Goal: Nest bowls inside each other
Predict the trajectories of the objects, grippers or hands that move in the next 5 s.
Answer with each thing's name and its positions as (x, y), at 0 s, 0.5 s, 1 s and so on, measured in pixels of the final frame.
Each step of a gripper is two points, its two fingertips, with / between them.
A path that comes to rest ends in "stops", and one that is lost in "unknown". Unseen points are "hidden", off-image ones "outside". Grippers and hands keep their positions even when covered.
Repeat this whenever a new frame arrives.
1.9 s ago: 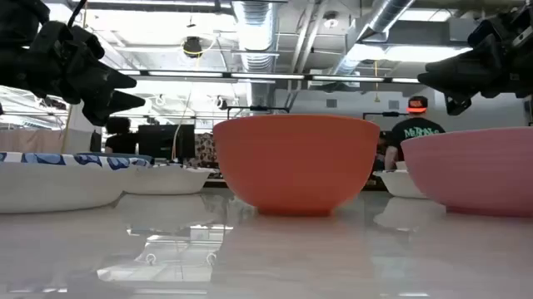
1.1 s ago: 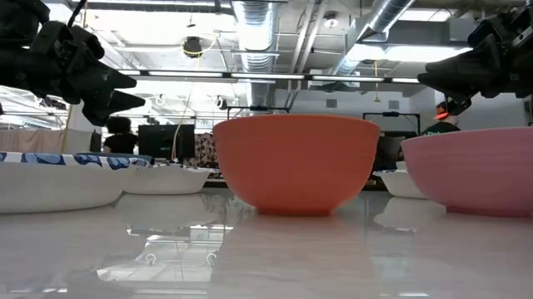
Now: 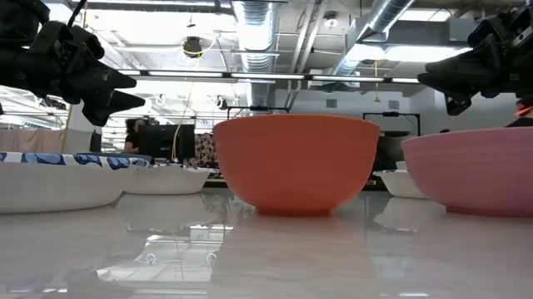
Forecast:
blue-patterned paper bowl: (414, 184) (414, 184) (414, 184) (414, 184) (414, 184) (414, 184) (414, 184) (414, 184) (414, 184) (415, 184) (396, 155)
robot's left gripper: (140, 99)/(132, 82) (143, 100)/(140, 85) (144, 98)/(141, 80) (142, 54)/(134, 30) (134, 69)/(133, 54) (150, 80)/(148, 71) stops
robot's right gripper: (425, 73)/(417, 83) (424, 72)/(417, 82) (426, 34)/(417, 48) (428, 21)/(419, 35) (423, 14)/(417, 25) (396, 72)/(398, 75) (399, 93)/(402, 94) (402, 129)/(406, 127) (399, 164)/(405, 160) (403, 186)/(408, 178) (391, 162)/(391, 161)

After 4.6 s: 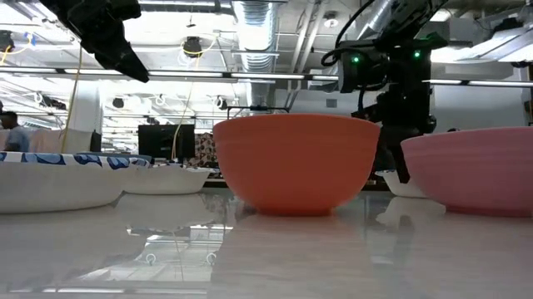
blue-patterned paper bowl: (416, 184) (391, 148) (366, 112) (263, 64) (166, 30) (87, 55) (71, 77) (71, 84) (69, 99) (60, 111) (57, 108)
robot's left gripper: (149, 79)/(146, 71) (149, 79)/(146, 71) (149, 79)/(146, 71) (149, 79)/(146, 71) (148, 81)/(149, 78) (147, 81)/(149, 78) (145, 84)/(146, 81) stops
robot's right gripper: (403, 184)/(407, 179) (381, 148)/(381, 148) (354, 80)/(354, 80) (257, 9)/(257, 9) outside (132, 30)/(132, 30) (125, 67)/(124, 67) (130, 85)/(129, 84) (128, 90)/(123, 83) (122, 81)/(116, 70) (108, 61)/(99, 42)

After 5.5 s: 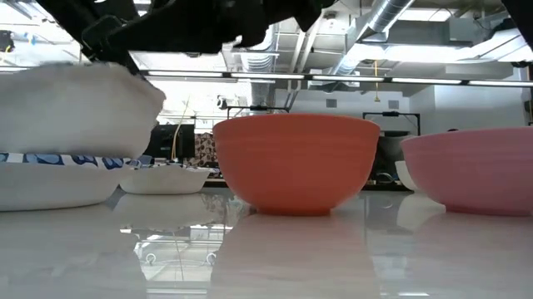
blue-patterned paper bowl: (65, 115) (62, 123) (62, 125) (58, 144) (54, 170) stops
blue-patterned paper bowl: (162, 179) (162, 179) (162, 179) (162, 179) (162, 179) (162, 179) (162, 179) (162, 179) (162, 175) (162, 157) (129, 132)
robot's right gripper: (110, 35)/(102, 36) (124, 70)/(120, 67) (131, 82)/(130, 81) (137, 107)/(137, 107) (138, 110)/(139, 109) (161, 122)/(166, 110) (162, 135)/(166, 122) (162, 162)/(162, 146) (172, 180)/(172, 166) (176, 166)/(176, 164) (150, 126)/(150, 126)

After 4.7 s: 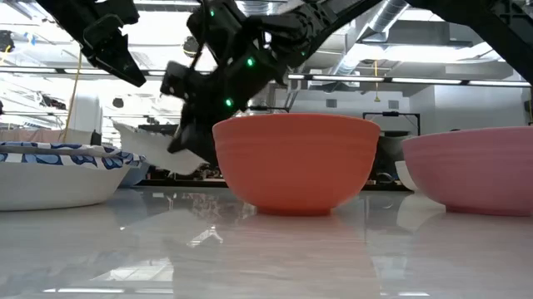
blue-patterned paper bowl: (162, 149) (108, 120) (54, 90) (60, 113) (61, 120) (60, 133) (58, 151) (57, 161) stops
coral red plastic bowl: (296, 163) (296, 163) (296, 163) (296, 163) (296, 163) (296, 163) (296, 163) (315, 161) (353, 159) stops
robot's right gripper: (167, 147)/(167, 146) (128, 109)/(128, 108) (89, 89)/(89, 88) (104, 117)/(103, 116) (106, 122)/(104, 118) (105, 123)/(100, 112) (93, 89)/(90, 79) (323, 128)/(301, 140) (404, 37)/(362, 70) outside/(490, 61) outside/(518, 96)

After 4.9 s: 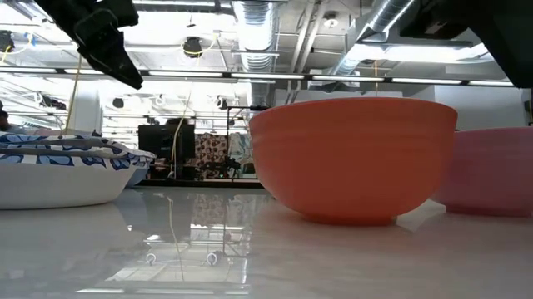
blue-patterned paper bowl: hidden hidden hidden hidden hidden (437, 12) (269, 37) (100, 61) (67, 95) (67, 130) (61, 140)
robot's left gripper: (142, 86)/(143, 81) (142, 87)/(143, 81) (142, 87)/(143, 81) (142, 87)/(143, 81) (141, 87)/(142, 81) (140, 88)/(140, 83) (137, 81)/(139, 78) (123, 56)/(128, 50) stops
robot's right gripper: outside/(530, 91) outside outside outside outside outside (200, 38)/(201, 39) (133, 77)/(134, 78) (122, 110)/(124, 112) (117, 106)/(128, 119) (110, 96)/(127, 115)

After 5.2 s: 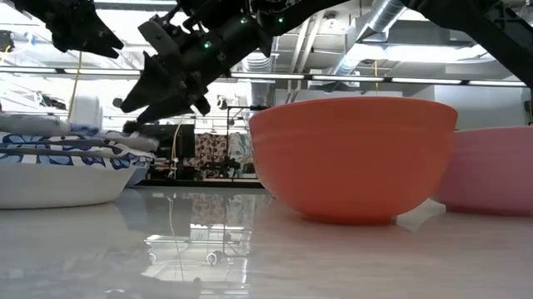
light orange plastic bowl: hidden hidden hidden hidden hidden hidden hidden (141, 95) (89, 62) (60, 51) (59, 61)
robot's right gripper: (121, 106)/(137, 118) (214, 147)/(225, 142) (233, 135)/(243, 125) (256, 141)/(268, 133) (263, 168)/(275, 160) (266, 166)/(267, 165) (234, 144)/(234, 144) (157, 100)/(157, 100) (98, 49)/(98, 49) (86, 40)/(85, 40) (87, 39)/(83, 39)

